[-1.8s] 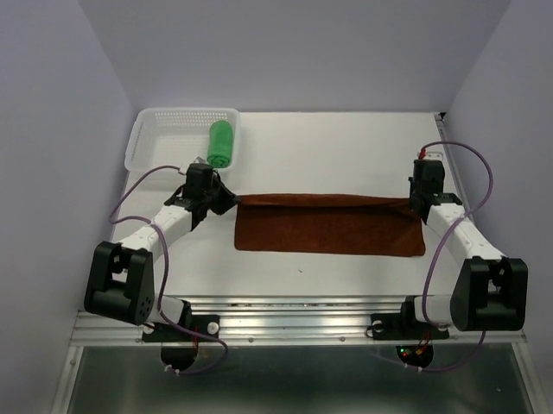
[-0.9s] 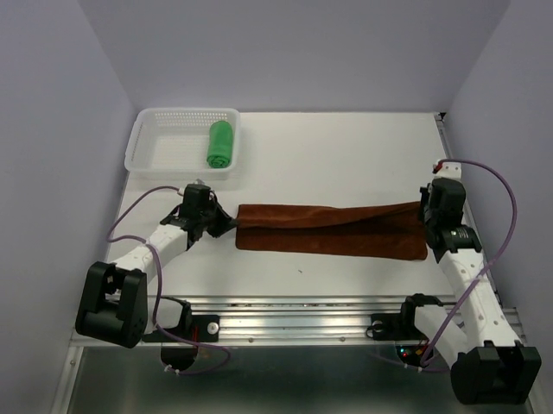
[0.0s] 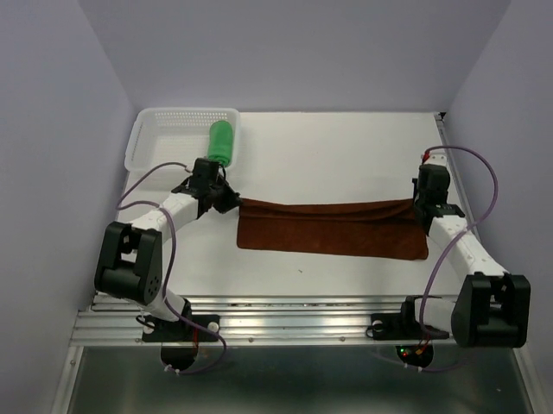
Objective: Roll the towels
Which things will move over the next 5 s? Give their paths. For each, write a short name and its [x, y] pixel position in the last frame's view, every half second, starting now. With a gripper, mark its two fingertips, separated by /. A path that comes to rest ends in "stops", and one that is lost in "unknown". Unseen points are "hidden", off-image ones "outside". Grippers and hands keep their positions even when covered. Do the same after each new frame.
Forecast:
brown towel: [333, 229] [334, 203] [333, 193] [333, 199] [332, 205] stops
robot's left gripper: [241, 201]/[241, 201] [244, 159]/[244, 159] [245, 153]/[245, 153] [241, 179]/[241, 179] [241, 193]/[241, 193] [239, 207]/[239, 207] [232, 214]/[243, 205] [224, 213]/[245, 197] [251, 203]/[274, 192] [248, 214]/[271, 202] [243, 207]/[266, 196]
robot's right gripper: [431, 200]/[431, 201] [434, 172]/[435, 172] [432, 161]/[432, 161] [432, 178]/[433, 178] [432, 196]/[432, 196] [428, 207]/[429, 207] [417, 215]/[445, 218] [423, 186]/[453, 198] [391, 200]/[415, 214] [405, 199]/[427, 215] [416, 194]/[440, 210]

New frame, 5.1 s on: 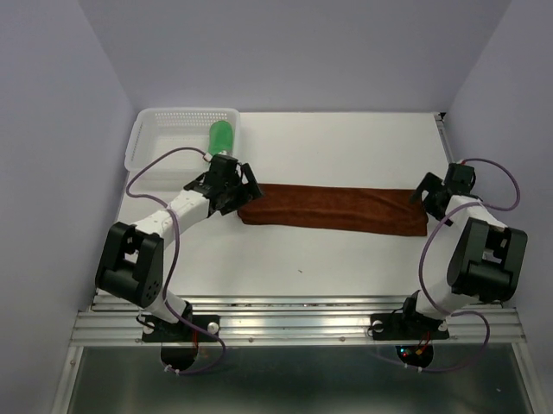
brown towel: [333, 209] [333, 209] [335, 208] [337, 207] [327, 205] [314, 205] [301, 205] [298, 207] stops
robot's left gripper: [238, 206]/[261, 194] [230, 216]/[245, 207] [250, 211]/[250, 211] [258, 214]/[258, 214] [256, 215]/[257, 214] [258, 215]/[259, 215] [257, 217]/[258, 217] [256, 218]/[257, 218] [244, 220]/[255, 214] [227, 225]/[247, 214] [250, 213]/[273, 202]
robot's right gripper: [414, 203]/[438, 217] [415, 210]/[429, 217] [417, 212]/[418, 212] [423, 189]/[423, 189] [375, 171]/[375, 171] [319, 180]/[320, 180] [280, 185]/[280, 185] [268, 189]/[268, 189] [254, 202]/[259, 202] [238, 201]/[260, 200] [302, 163]/[325, 165]

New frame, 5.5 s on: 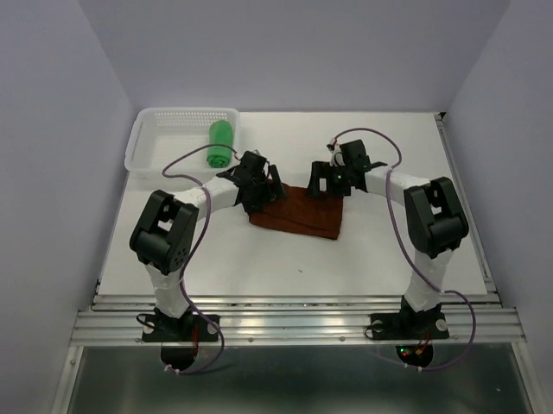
brown towel: [297, 210] [295, 220] [295, 219] [295, 219] [295, 219] [295, 219] [295, 220] [296, 221] [296, 222] [298, 221] [301, 221]
robot's left gripper: [262, 207]/[286, 198] [291, 188]/[314, 187] [288, 184]/[311, 183] [252, 184]/[278, 176] [249, 263]/[268, 247] [265, 256]/[276, 245] [270, 254]/[272, 252] [267, 252]/[274, 245] [260, 247]/[274, 235] [256, 243]/[274, 227] [264, 247]/[283, 234]
robot's right gripper: [305, 196]/[326, 196] [294, 249]/[315, 247] [307, 228]/[333, 221] [299, 142]/[329, 120] [297, 231]/[298, 199] [300, 273]/[292, 244] [300, 270]/[294, 253] [296, 261]/[296, 260] [291, 253]/[291, 252] [295, 244]/[295, 243] [304, 243]/[304, 243]

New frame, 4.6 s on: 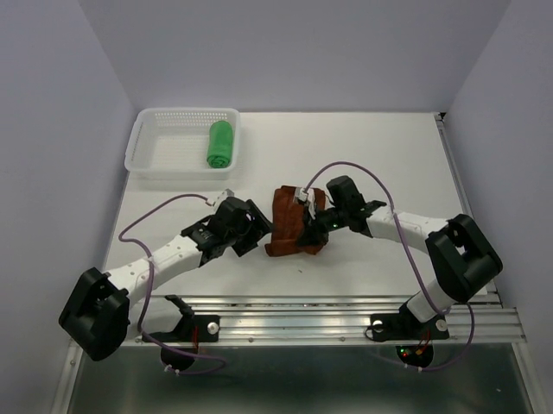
brown towel: [298, 221] [302, 222] [302, 222] [307, 218] [302, 219] [300, 222] [300, 224] [299, 224] [296, 223] [293, 221] [289, 228]
robot's left gripper: [257, 243]/[275, 228] [266, 249]/[285, 237] [277, 255]/[290, 248] [288, 242]/[288, 242] [278, 244]/[278, 244] [279, 247]/[279, 247] [278, 247]/[278, 247] [278, 247]/[278, 247] [275, 242]/[275, 242] [273, 241]/[273, 241] [261, 246]/[273, 240]
robot's right gripper: [295, 244]/[295, 243] [304, 243]/[304, 243] [305, 243]/[306, 242] [308, 225]/[316, 207] [300, 165]/[314, 148] [296, 269]/[305, 245] [295, 285]/[309, 262] [294, 273]/[310, 251] [296, 268]/[309, 243] [297, 254]/[302, 242] [292, 255]/[292, 255]

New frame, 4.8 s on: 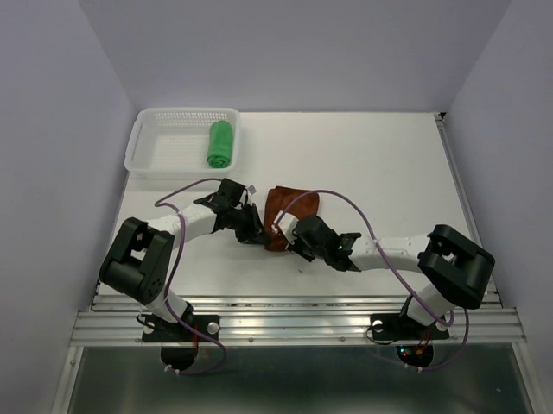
brown towel: [291, 220] [287, 241] [289, 238] [292, 234] [293, 234] [293, 233] [292, 232] [291, 236] [290, 237] [293, 234] [294, 233]
robot's left gripper: [270, 243]/[270, 242] [257, 241]/[273, 233] [243, 242]/[265, 232] [251, 245]/[271, 238] [259, 245]/[271, 241] [267, 238]/[270, 237] [263, 240]/[266, 239] [263, 247]/[266, 245] [264, 247]/[268, 245] [262, 245]/[268, 243] [254, 235]/[274, 225]
robot's right gripper: [296, 246]/[296, 246] [287, 268]/[287, 268] [289, 263]/[289, 263] [286, 257]/[286, 257] [288, 256]/[288, 257] [288, 245]/[296, 243] [276, 260]/[283, 243] [274, 269]/[278, 251] [281, 268]/[285, 251] [281, 259]/[282, 258] [285, 251]/[286, 250]

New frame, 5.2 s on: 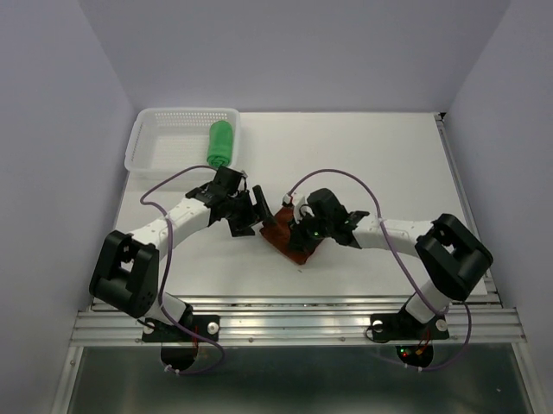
brown towel: [294, 233] [296, 231] [299, 231] [298, 233] [293, 238] [290, 240] [290, 239] [294, 234] [301, 232] [305, 234] [307, 235]
robot's left gripper: [255, 233]/[276, 222] [262, 234]/[283, 224] [268, 234]/[284, 226] [274, 228]/[279, 227] [269, 234]/[274, 233] [267, 237]/[272, 235] [261, 237]/[278, 232] [262, 222]/[285, 210] [264, 224]/[286, 212] [281, 232]/[302, 221] [287, 239]/[307, 227]
robot's right gripper: [286, 249]/[287, 248] [289, 243]/[290, 243] [290, 241]/[292, 241] [282, 244]/[298, 227] [278, 259]/[293, 233] [284, 266]/[293, 242] [288, 257]/[292, 249] [288, 253]/[294, 248] [298, 243]/[302, 242] [307, 242]/[309, 246] [309, 242]/[310, 247]

